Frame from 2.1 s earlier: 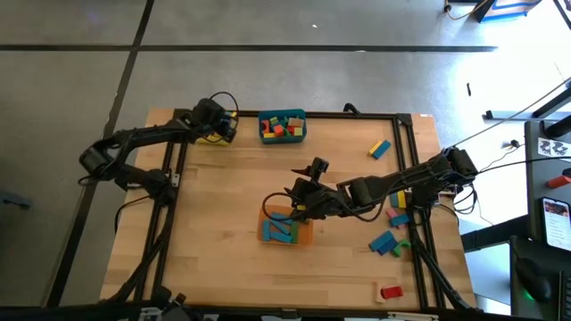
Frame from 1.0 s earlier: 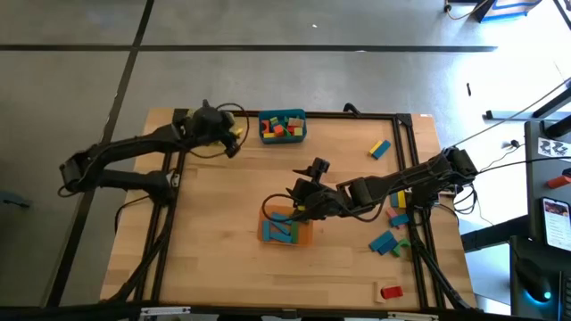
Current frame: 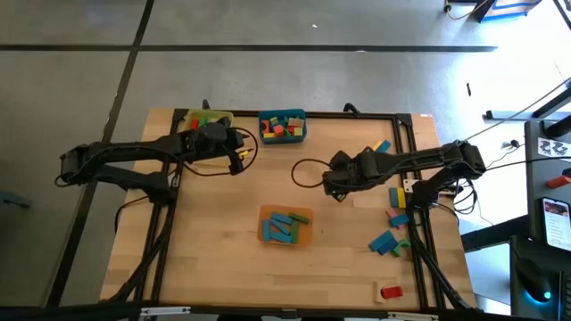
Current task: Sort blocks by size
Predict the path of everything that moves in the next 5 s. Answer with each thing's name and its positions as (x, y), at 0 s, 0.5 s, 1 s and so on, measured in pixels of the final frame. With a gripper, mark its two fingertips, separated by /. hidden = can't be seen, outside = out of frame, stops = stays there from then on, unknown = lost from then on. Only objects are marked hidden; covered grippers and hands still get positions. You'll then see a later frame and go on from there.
long blue block: (381, 241) (381, 241) hidden hidden hidden hidden hidden hidden hidden hidden (303, 210)
robot's right gripper: (342, 177)/(354, 165) (350, 211)/(357, 196) (367, 236)/(371, 220) (379, 247)/(382, 232) (368, 242)/(373, 227) (359, 235)/(366, 221) (376, 242)/(379, 227) (374, 242)/(376, 230) (367, 239)/(369, 231) (341, 227)/(343, 219) (307, 216)/(310, 208)

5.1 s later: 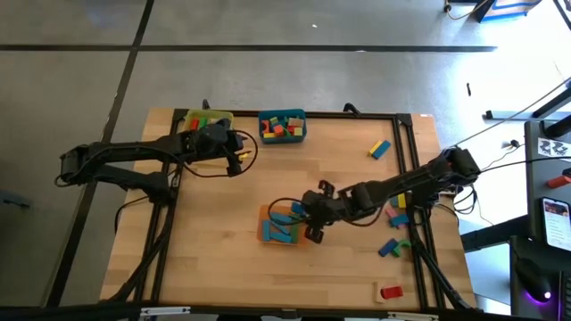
long blue block: (303, 210) (293, 220) (292, 223) stops
robot's right gripper: (302, 217)/(305, 208) (297, 223)/(298, 214) (297, 221)/(299, 209) (299, 212)/(302, 197) (331, 178)/(338, 165) (356, 150)/(368, 143) (367, 144)/(380, 142) (368, 148)/(381, 147) (368, 148)/(381, 148) (363, 148)/(375, 147) (362, 148)/(374, 147)

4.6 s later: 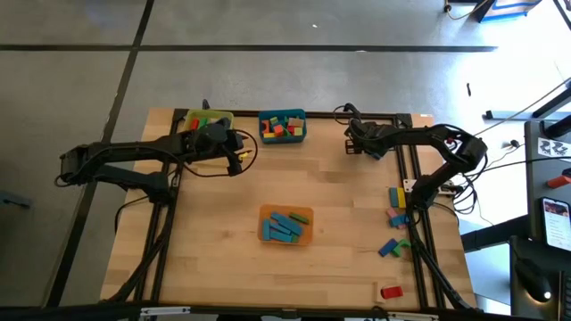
orange bin: (285, 226) (285, 226) (285, 226) (285, 226) (285, 226) (285, 226) (285, 226) (292, 229) (303, 234) stops
long blue block: (291, 226) (291, 226) (291, 226) (291, 226) (291, 226) (291, 226) (291, 226) (296, 226) (302, 226) stops
long yellow block: hidden hidden hidden hidden (319, 168) (306, 183) (297, 193) stops
robot's right gripper: (362, 147)/(374, 146) (362, 148)/(373, 147) (363, 149)/(366, 148) (356, 153)/(359, 152) (330, 162)/(332, 160) (300, 190)/(301, 186) (300, 185)/(302, 180) (299, 194)/(304, 181) (297, 192)/(302, 180) (286, 186)/(293, 175) (291, 194)/(296, 183)

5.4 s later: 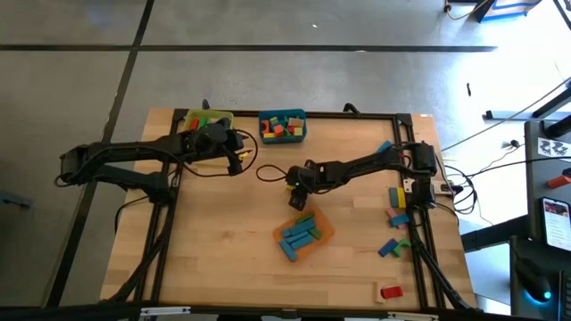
long yellow block: (295, 189) (297, 196) (299, 204) hidden hidden hidden hidden (307, 226) stops
robot's right gripper: (294, 190)/(297, 183) (293, 187)/(295, 182) (294, 198)/(295, 191) (303, 229)/(303, 222) (304, 229)/(305, 222) (305, 230)/(305, 222) (306, 232)/(306, 218) (328, 195)/(333, 183) (351, 157)/(360, 149) (376, 142)/(386, 137) (377, 145)/(388, 142)

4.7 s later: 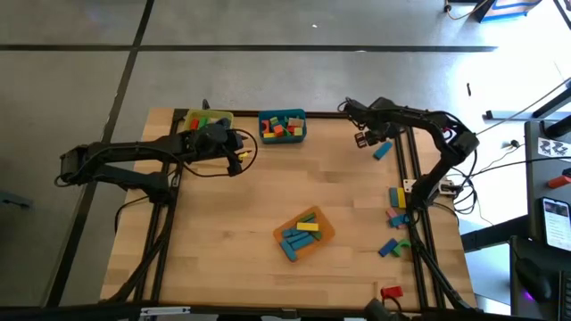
long blue block: (383, 150) (383, 150) (383, 150) (373, 153) (363, 157) (355, 160) hidden hidden hidden hidden hidden
robot's right gripper: (379, 142)/(390, 138) (377, 152)/(387, 150) (370, 155)/(381, 153) (352, 159)/(362, 156) (349, 157)/(358, 153) (348, 156)/(358, 154) (352, 156)/(362, 156) (353, 160)/(363, 160) (355, 161)/(362, 160) (355, 161)/(361, 160) (347, 159)/(354, 158)

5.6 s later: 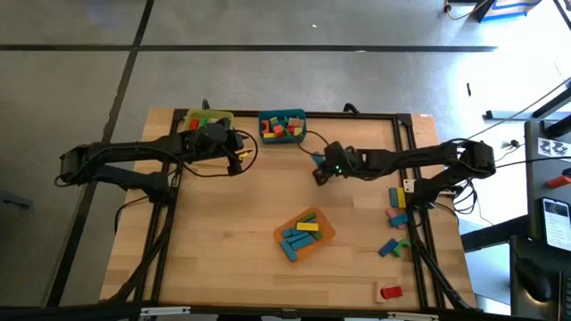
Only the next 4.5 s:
long blue block: (321, 162) (316, 183) (310, 204) (305, 225) stops
robot's right gripper: (319, 165)/(325, 161) (304, 194)/(307, 187) (306, 222)/(308, 214) (304, 230)/(305, 222) (306, 227)/(307, 218) (308, 229)/(309, 214) (319, 219)/(322, 204) (346, 209)/(350, 195) (371, 216)/(375, 203) (396, 226)/(397, 212)

